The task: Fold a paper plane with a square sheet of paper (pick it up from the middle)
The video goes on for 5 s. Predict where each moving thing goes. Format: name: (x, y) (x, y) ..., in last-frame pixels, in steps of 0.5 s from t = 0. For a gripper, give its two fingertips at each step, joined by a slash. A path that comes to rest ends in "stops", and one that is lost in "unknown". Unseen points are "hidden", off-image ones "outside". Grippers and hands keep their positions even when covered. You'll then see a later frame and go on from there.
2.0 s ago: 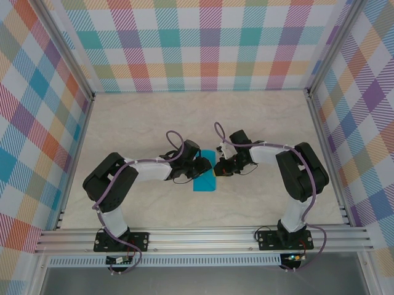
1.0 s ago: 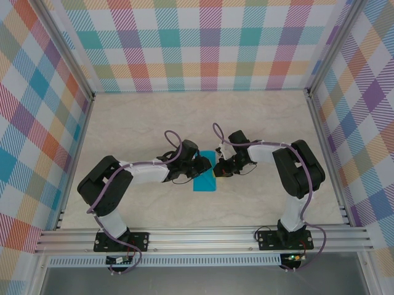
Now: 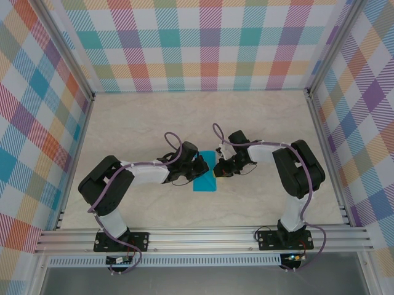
robot's right gripper: (214, 176)/(215, 176) (214, 176)/(215, 176) (214, 176)/(215, 176) (214, 172)/(218, 172) (211, 179)/(212, 179) (209, 185)/(210, 185) (211, 186)/(212, 186) (213, 189)/(214, 189) (216, 191)/(216, 191) (220, 191)/(220, 191) (213, 186)/(213, 186)

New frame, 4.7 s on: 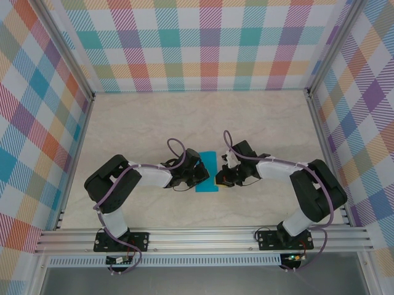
robot's left gripper: (208, 177)/(208, 177) (208, 177)/(208, 177) (208, 177)/(208, 177) (208, 177)/(208, 177) (209, 178)/(209, 178) (209, 178)/(209, 178) (209, 178)/(209, 178) (211, 178)/(211, 178) (208, 179)/(208, 179) (204, 175)/(204, 175) (200, 171)/(200, 171)
robot's right gripper: (215, 184)/(215, 184) (214, 187)/(214, 187) (214, 187)/(214, 187) (217, 190)/(217, 190) (220, 194)/(220, 194) (216, 188)/(216, 188) stops

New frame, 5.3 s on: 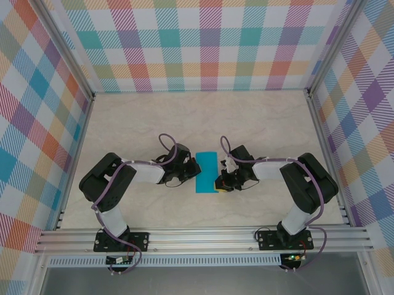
robot's left gripper: (199, 170)/(199, 170) (192, 165)/(192, 165) (202, 171)/(202, 171) (202, 174)/(202, 174) (202, 174)/(202, 174) (202, 174)/(202, 174) (202, 174)/(202, 174) (202, 174)/(202, 174) (202, 174)/(202, 174) (201, 175)/(201, 175) (197, 164)/(200, 163)
robot's right gripper: (215, 189)/(215, 189) (215, 189)/(215, 189) (215, 189)/(215, 189) (215, 188)/(215, 188) (207, 181)/(207, 181) (209, 185)/(209, 185) (218, 192)/(218, 192) (217, 180)/(222, 182) (215, 179)/(219, 181) (213, 179)/(216, 180) (215, 174)/(216, 174)

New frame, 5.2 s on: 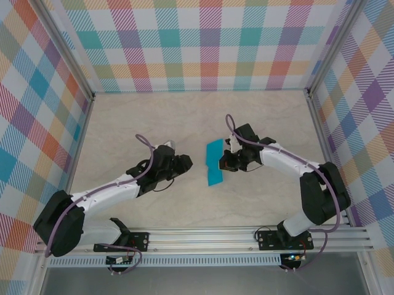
blue folded paper: (215, 162) (227, 159) (227, 154) (226, 154) (231, 156) (234, 164) (227, 169) (220, 171) stops
robot's left gripper: (186, 164)/(191, 161) (181, 169)/(186, 167) (183, 170)/(189, 168) (184, 170)/(189, 168) (183, 169)/(189, 166) (175, 170)/(180, 167) (161, 171)/(167, 168) (167, 175)/(173, 172) (180, 172)/(185, 169) (188, 169)/(193, 167) (202, 163)/(206, 160)
robot's right gripper: (220, 168)/(220, 168) (230, 165)/(230, 165) (230, 161)/(230, 161) (229, 159)/(229, 159) (231, 160)/(231, 160) (239, 165)/(239, 165) (215, 175)/(219, 174) (213, 167)/(216, 168) (215, 182)/(216, 183) (213, 180)/(214, 180) (228, 171)/(230, 172)

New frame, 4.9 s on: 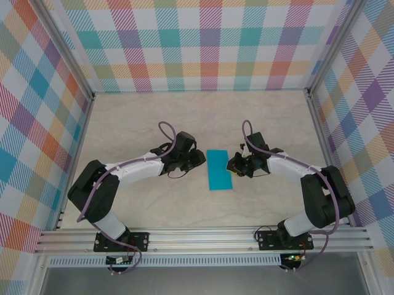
robot's left gripper: (199, 162)/(204, 160) (209, 162)/(213, 161) (214, 162)/(218, 161) (213, 166)/(216, 164) (212, 166)/(214, 165) (212, 166)/(214, 165) (212, 166)/(214, 165) (209, 166)/(214, 164) (212, 181)/(224, 186) (218, 180)/(228, 188) (221, 181)/(223, 183)
robot's right gripper: (227, 169)/(228, 170) (228, 176)/(232, 178) (229, 178)/(233, 180) (229, 178)/(233, 181) (227, 178)/(231, 181) (226, 176)/(230, 179) (224, 167)/(228, 170) stops

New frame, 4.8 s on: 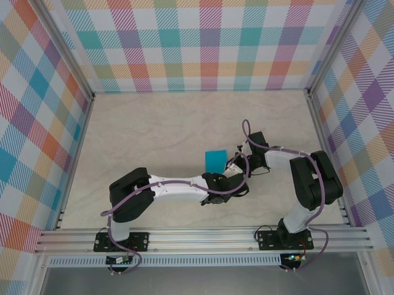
robot's left gripper: (219, 180)/(225, 185) (219, 183)/(219, 183) (213, 177)/(213, 177) (214, 176)/(214, 176) (212, 175)/(212, 175) stops
robot's right gripper: (224, 171)/(225, 171) (225, 170)/(227, 172) (227, 161)/(228, 161) (219, 157)/(219, 157) (218, 161)/(218, 161) stops

